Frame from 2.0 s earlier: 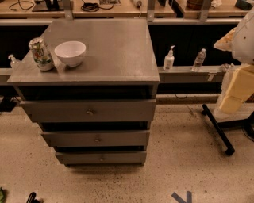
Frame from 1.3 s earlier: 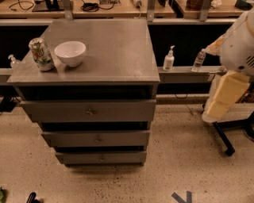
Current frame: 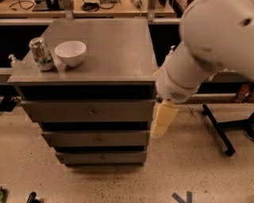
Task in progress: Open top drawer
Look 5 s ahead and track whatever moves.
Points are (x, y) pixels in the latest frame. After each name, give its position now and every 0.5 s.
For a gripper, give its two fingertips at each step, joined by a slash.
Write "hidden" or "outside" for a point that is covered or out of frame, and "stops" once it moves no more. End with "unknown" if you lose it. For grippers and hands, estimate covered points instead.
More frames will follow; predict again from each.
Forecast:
robot gripper with yellow fingers: (154, 75)/(155, 136) (135, 93)/(140, 149) (128, 98)/(134, 152) (123, 96)/(130, 148) (118, 94)/(124, 141) (119, 94)/(124, 139) (119, 95)/(123, 137) (116, 92)/(120, 133) (113, 88)/(117, 130) (109, 92)/(115, 132) (105, 96)/(113, 135)

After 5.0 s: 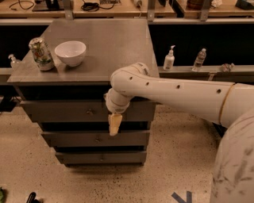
grey drawer with metal knob: (89, 106) (89, 106) (89, 107) (88, 108) (88, 108) (88, 108) (88, 108) (88, 108) (88, 109) (88, 113) (87, 116)
robot gripper with yellow fingers: (105, 96)/(113, 135) (103, 100)/(114, 141) (101, 104)/(115, 148) (102, 109)/(117, 152) (105, 104)/(119, 148) (106, 98)/(118, 141) (102, 96)/(113, 136) (99, 99)/(111, 139) (94, 103)/(109, 145) (93, 110)/(110, 154) (91, 117)/(111, 162)

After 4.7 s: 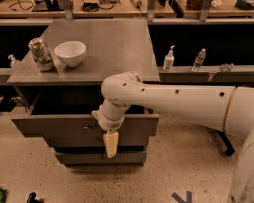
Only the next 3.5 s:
grey drawer with metal knob: (87, 114) (86, 117) (86, 119) stops
robot gripper with yellow fingers: (92, 113)/(111, 157) (90, 119)/(111, 164) (88, 123)/(111, 170) (87, 125)/(110, 171) (88, 124)/(110, 169) (91, 118)/(107, 164) (92, 115)/(105, 162) (97, 112)/(109, 161)

